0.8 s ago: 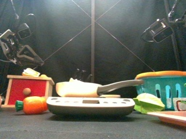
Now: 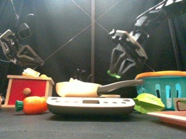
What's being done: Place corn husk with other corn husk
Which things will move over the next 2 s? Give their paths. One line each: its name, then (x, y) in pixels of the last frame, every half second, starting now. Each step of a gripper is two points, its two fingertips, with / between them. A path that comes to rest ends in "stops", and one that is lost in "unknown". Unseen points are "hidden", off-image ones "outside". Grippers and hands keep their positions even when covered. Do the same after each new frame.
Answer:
right gripper: (112, 74)/(118, 76) (87, 97)/(92, 99) (82, 100)/(88, 102) (82, 102)/(88, 104) (83, 102)/(92, 104)

